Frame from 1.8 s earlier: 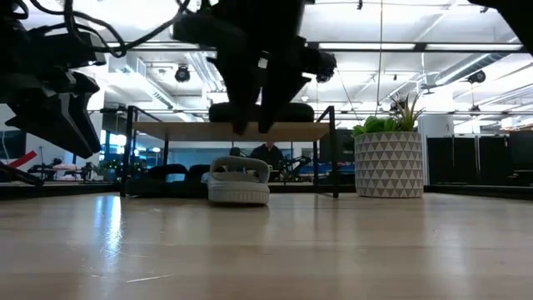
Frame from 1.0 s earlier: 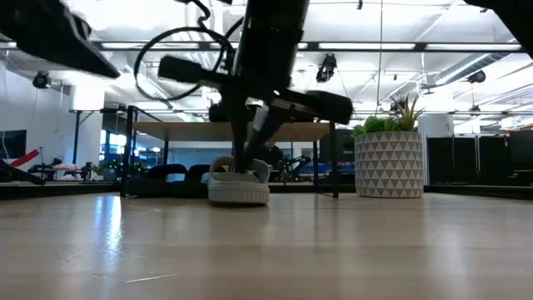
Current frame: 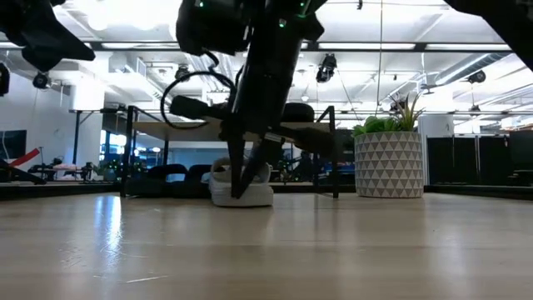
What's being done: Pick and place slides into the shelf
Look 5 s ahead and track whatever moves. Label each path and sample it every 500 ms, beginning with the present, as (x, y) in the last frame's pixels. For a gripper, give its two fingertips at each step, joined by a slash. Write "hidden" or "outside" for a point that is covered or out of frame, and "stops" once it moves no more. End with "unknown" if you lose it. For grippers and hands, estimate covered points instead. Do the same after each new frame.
robot's right gripper: (236, 194)/(236, 194) (229, 181)/(229, 181) (244, 188)/(244, 188) (250, 191)/(251, 191) (249, 183)/(249, 183) (229, 182)/(229, 182) (245, 176)/(246, 176) (227, 161)/(227, 161) (227, 168)/(227, 168) (497, 192)/(497, 192) outside

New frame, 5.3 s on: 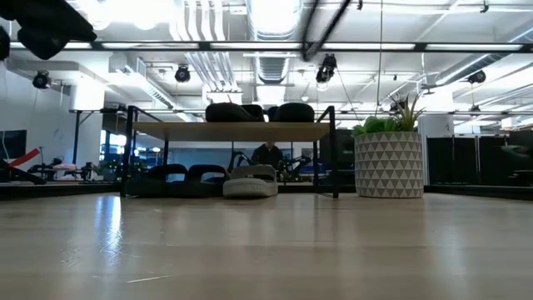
light gray slide sandal: hidden hidden hidden hidden hidden hidden hidden (457, 158) (350, 133) (323, 155) (297, 178)
robot's left gripper: (92, 39)/(89, 34) (98, 53)/(95, 48) (108, 63)/(106, 59) (115, 66)/(114, 61) (121, 70)/(121, 66) (122, 72)/(122, 68) (121, 73)/(120, 69) (121, 73)/(120, 69) (120, 73)/(120, 70) (120, 75)/(119, 71) (118, 77)/(117, 75)
robot's right gripper: outside outside outside outside outside outside outside (455, 138)/(455, 138) (297, 129)/(297, 129) (289, 151)/(289, 151) (287, 160)/(288, 157)

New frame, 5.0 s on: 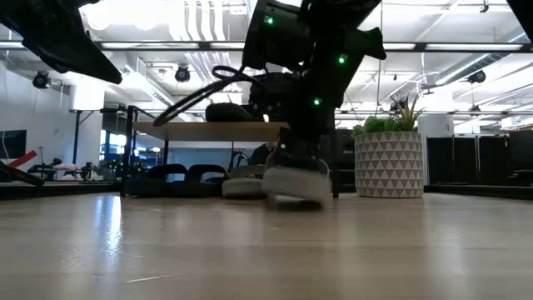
robot's left gripper: (118, 77)/(117, 75) (118, 78)/(117, 75) (119, 75)/(117, 72) (118, 76)/(117, 73) (118, 77)/(117, 74) (118, 77)/(117, 75) (117, 81)/(116, 79) (114, 83)/(112, 80) (120, 55)/(119, 49) outside outside
robot's right gripper: (287, 160)/(288, 157) (290, 172)/(293, 158) (279, 140)/(285, 141) (278, 172)/(278, 172) (280, 195)/(280, 195) (296, 186)/(296, 186) (305, 185)/(305, 185) (300, 183)/(300, 183) (268, 33)/(268, 33) outside outside

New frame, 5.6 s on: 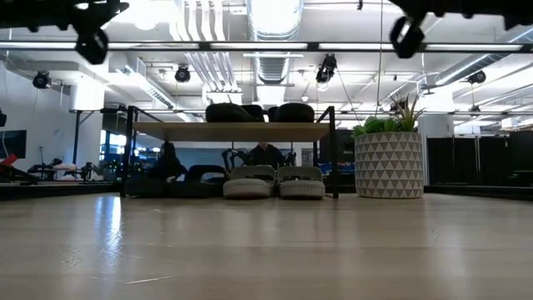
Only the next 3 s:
robot's left gripper: (133, 12)/(128, 3) (120, 50)/(118, 43) (131, 87)/(131, 81) (134, 104)/(135, 99) stops
robot's right gripper: outside (419, 7)/(419, 7) (435, 20)/(435, 20) (432, 55)/(432, 55) (431, 61)/(431, 61) stops

